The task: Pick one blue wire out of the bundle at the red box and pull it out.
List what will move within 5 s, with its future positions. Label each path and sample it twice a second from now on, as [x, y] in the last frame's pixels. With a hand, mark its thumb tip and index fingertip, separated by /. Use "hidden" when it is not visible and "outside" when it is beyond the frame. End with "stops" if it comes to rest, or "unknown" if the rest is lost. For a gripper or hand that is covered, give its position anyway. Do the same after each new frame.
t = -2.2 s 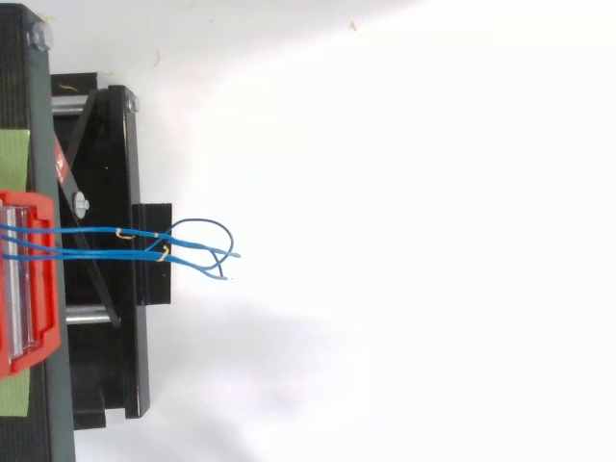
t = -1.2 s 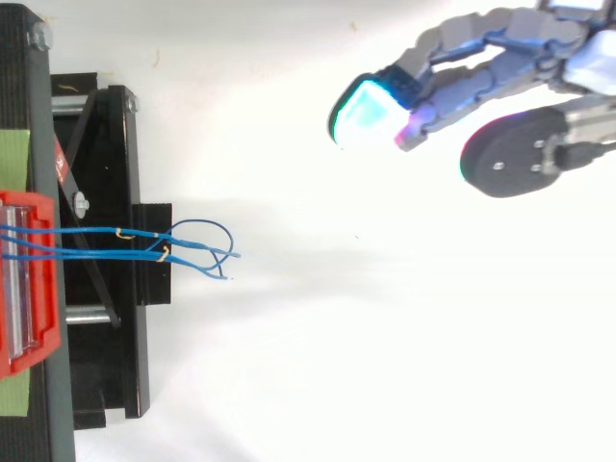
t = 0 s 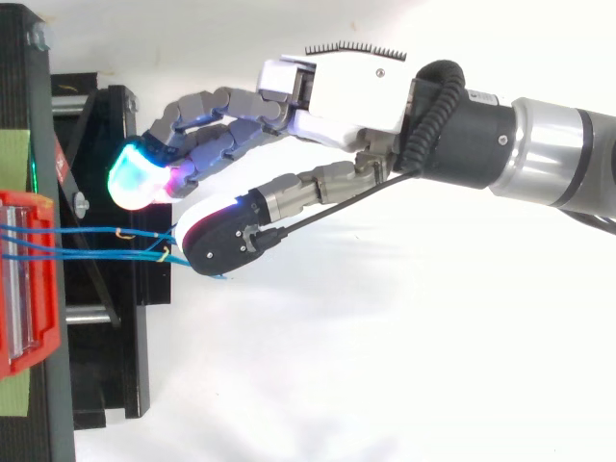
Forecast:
blue wire with yellow tie: [119, 232] [119, 232] [119, 232] [119, 232] [119, 232] [119, 232] [119, 232] [120, 230] [121, 226] [121, 221] [121, 218]
robot hand with glowing fingertips: [189, 244]/[131, 193] [185, 259]/[132, 212] [180, 264]/[132, 223] [181, 258]/[136, 223] [187, 273]/[140, 239] [193, 288]/[144, 254] [192, 296]/[147, 269] [190, 294]/[152, 278] [185, 284]/[156, 277] [184, 281]/[154, 268] [183, 270]/[156, 254]

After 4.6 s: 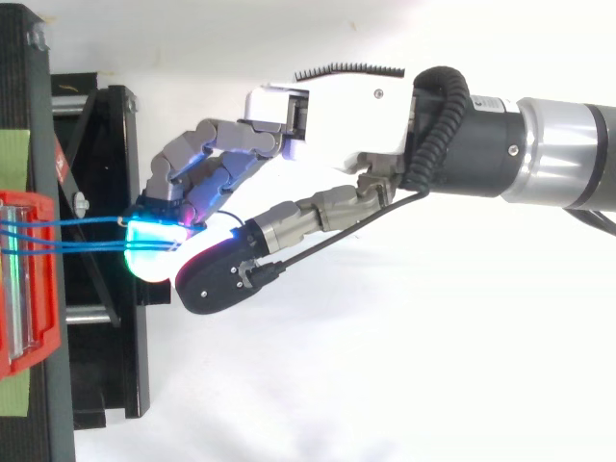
blue wire with yellow tie: [121, 220] [121, 217] [120, 215] [120, 215] [120, 215] [120, 215] [123, 216] [130, 219] [148, 211] [169, 201] [176, 186]
robot hand with glowing fingertips: [184, 280]/[154, 266] [182, 267]/[156, 251] [181, 259]/[156, 243] [175, 247]/[150, 235] [172, 239]/[146, 230] [169, 236]/[145, 231] [172, 232]/[154, 232] [183, 234]/[170, 232] [228, 218]/[213, 213] [281, 197]/[263, 189] [296, 172]/[276, 160]

